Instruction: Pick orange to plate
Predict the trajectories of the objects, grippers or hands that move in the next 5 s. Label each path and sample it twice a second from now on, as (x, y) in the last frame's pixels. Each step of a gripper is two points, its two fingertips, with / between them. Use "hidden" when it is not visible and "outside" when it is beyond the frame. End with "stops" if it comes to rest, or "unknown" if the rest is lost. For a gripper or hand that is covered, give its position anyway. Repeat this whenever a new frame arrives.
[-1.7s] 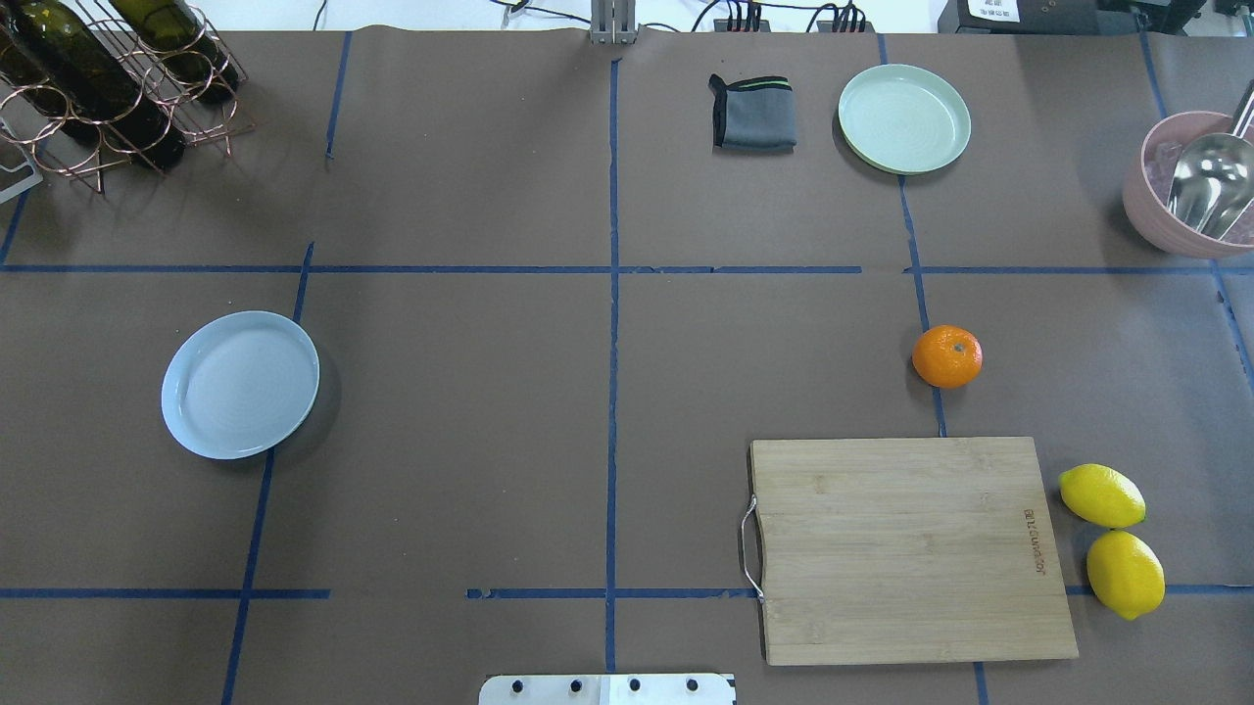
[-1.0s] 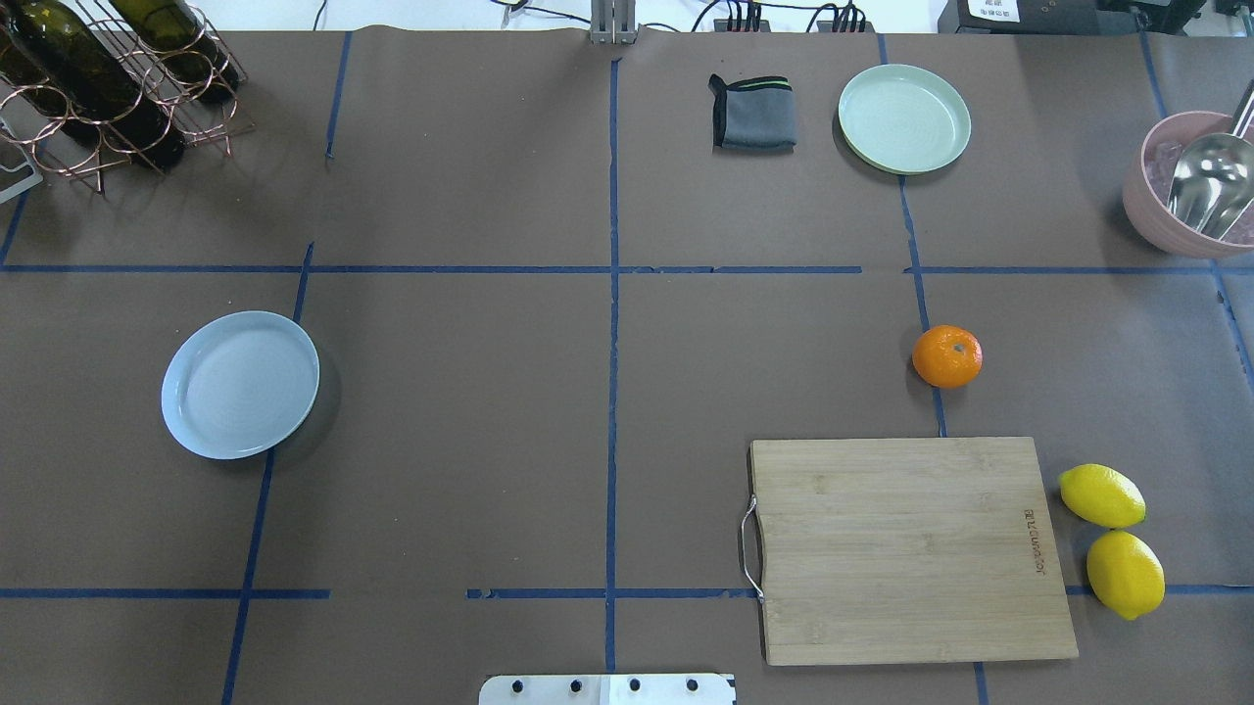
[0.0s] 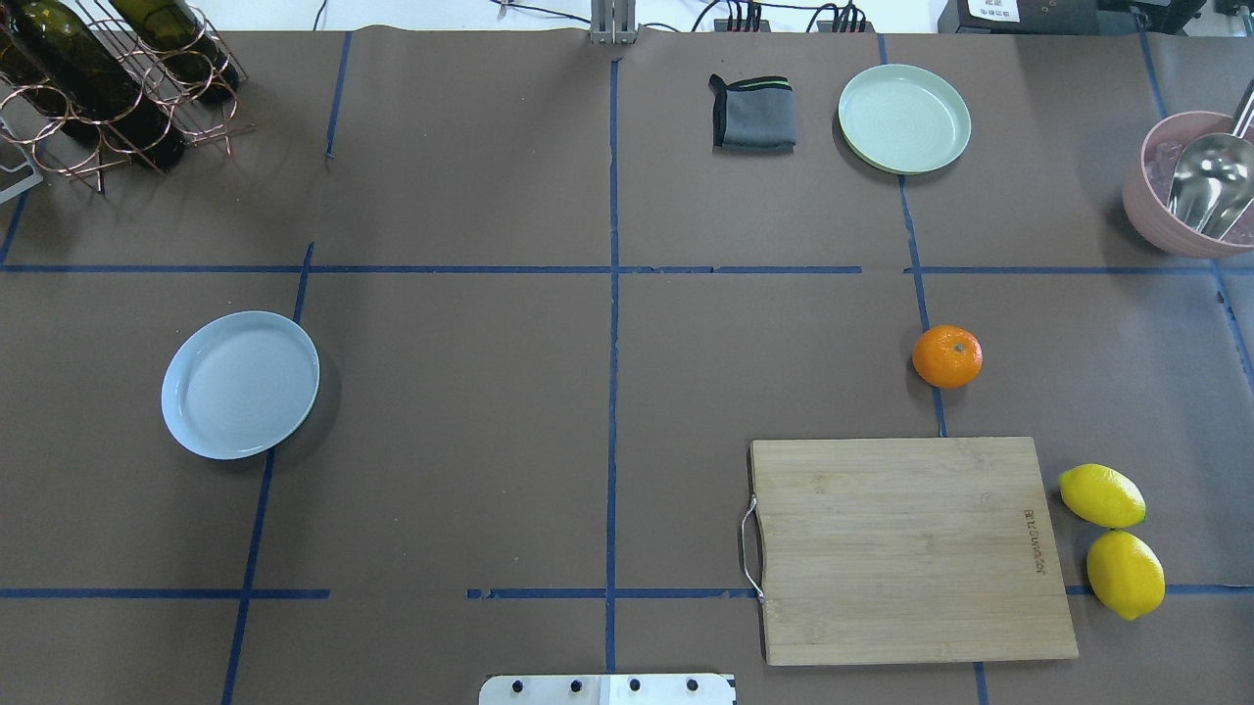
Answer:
light blue plate: (241, 384) (241, 384) (241, 384) (241, 384) (257, 376) (304, 354) (430, 328) (589, 313) (616, 345) (621, 356) (621, 356)
robot's left gripper: outside outside/(30, 300) (105, 337)/(151, 343) (176, 356)/(211, 356) (205, 355)/(217, 356) (243, 343)/(245, 344) (383, 267)/(385, 267) (530, 294)/(532, 294) (558, 329)/(560, 330) (537, 320)/(573, 326) (408, 234)/(474, 262)

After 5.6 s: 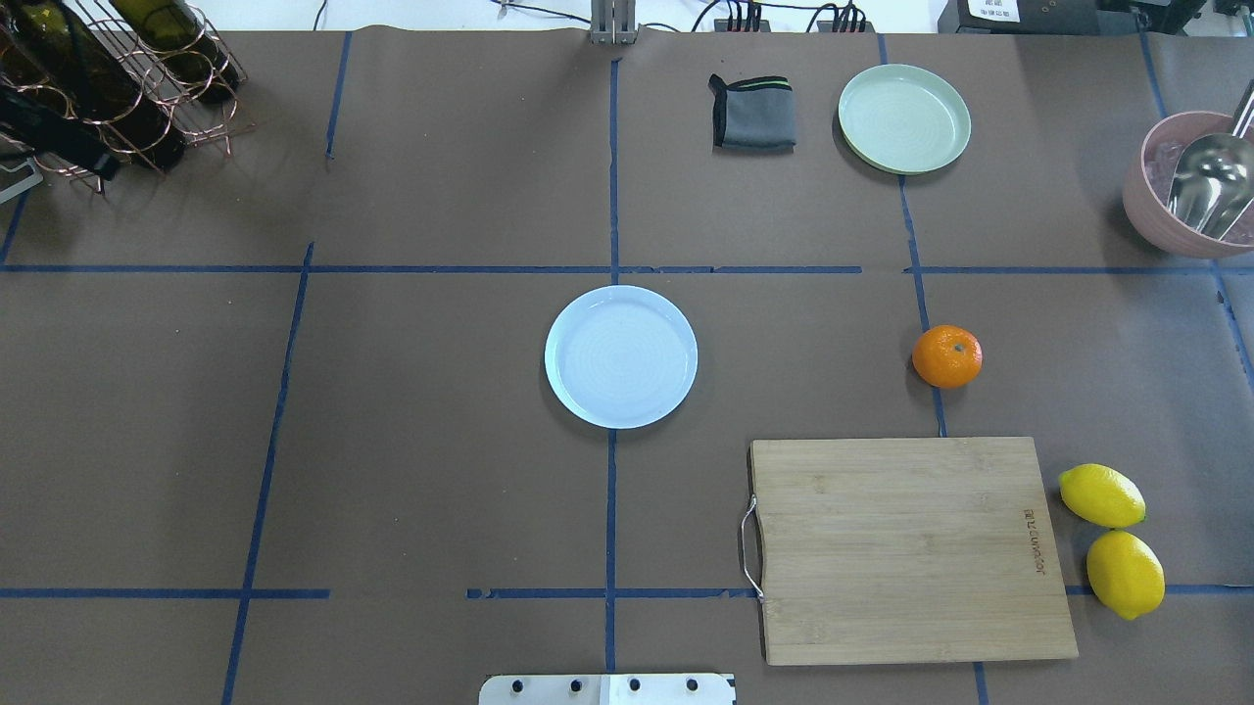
orange: (946, 356) (946, 356) (946, 356) (946, 356) (946, 356) (946, 356) (946, 356) (946, 356) (905, 346) (788, 324) (682, 311)
robot's left gripper: (54, 130)/(126, 167) outside outside outside outside outside outside outside stops
robot's right gripper: outside outside outside (1131, 258)/(1198, 242) (966, 296)/(1036, 286) (908, 332)/(978, 322) (907, 350)/(976, 338) (911, 360)/(980, 347) (898, 358)/(954, 347) (742, 318)/(801, 312) (622, 318)/(681, 318)

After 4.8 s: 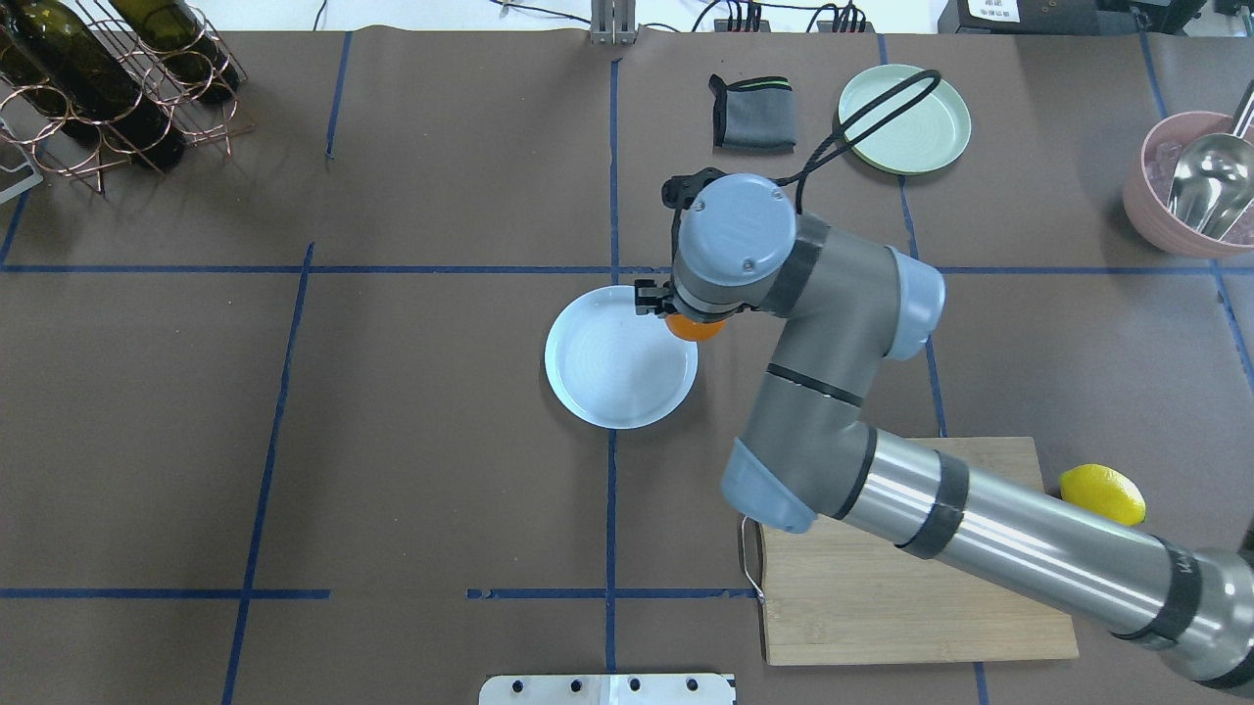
orange: (694, 311) (653, 329) (625, 347) stops
robot's right gripper: (664, 310)/(724, 307) (604, 335)/(662, 334) (593, 349)/(655, 348) (594, 303)/(669, 302) (746, 213)/(824, 200) (1028, 185)/(1099, 153) outside outside outside stops

